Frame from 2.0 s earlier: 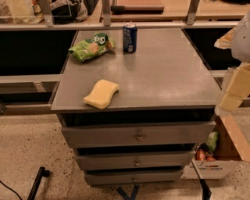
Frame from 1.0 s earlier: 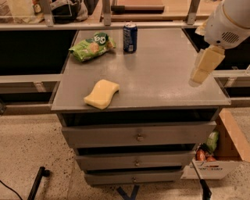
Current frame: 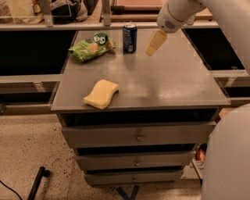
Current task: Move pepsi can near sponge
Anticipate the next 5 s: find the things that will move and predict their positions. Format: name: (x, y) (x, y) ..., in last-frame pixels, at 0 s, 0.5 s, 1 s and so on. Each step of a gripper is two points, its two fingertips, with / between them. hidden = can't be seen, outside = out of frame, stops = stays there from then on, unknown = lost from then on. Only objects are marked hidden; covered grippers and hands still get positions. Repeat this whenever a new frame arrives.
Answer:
robot gripper: (148, 54)/(158, 21) (148, 55)/(159, 21) (145, 52)/(158, 19) (140, 48)/(155, 18) (135, 44)/(151, 17) (129, 40)/(146, 16) (124, 38)/(141, 16) (122, 39)/(139, 19) (121, 41)/(136, 21) (119, 42)/(133, 24) (118, 41)/(128, 27)

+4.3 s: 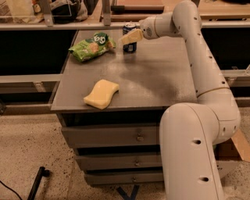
blue pepsi can: (130, 38) (130, 38) (130, 37) (131, 36) (132, 36) (127, 41) (121, 47) (116, 53) (116, 53) (114, 50) (114, 52)
robot gripper: (120, 42)/(135, 23) (118, 41)/(130, 26) (119, 39)/(128, 27) (122, 37)/(128, 28) (124, 35)/(127, 28) (118, 42)/(123, 33) (112, 49)/(118, 38) (108, 55)/(113, 42) (107, 55)/(113, 42) (106, 52)/(112, 40) (106, 53)/(111, 41)

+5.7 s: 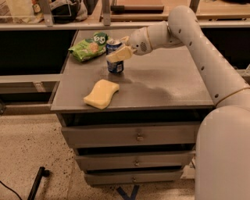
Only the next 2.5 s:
robot gripper: (107, 58)/(112, 45) (107, 61)/(112, 48) (107, 65)/(111, 46) (111, 70)/(112, 42) (117, 71)/(114, 39) (126, 68)/(126, 37)

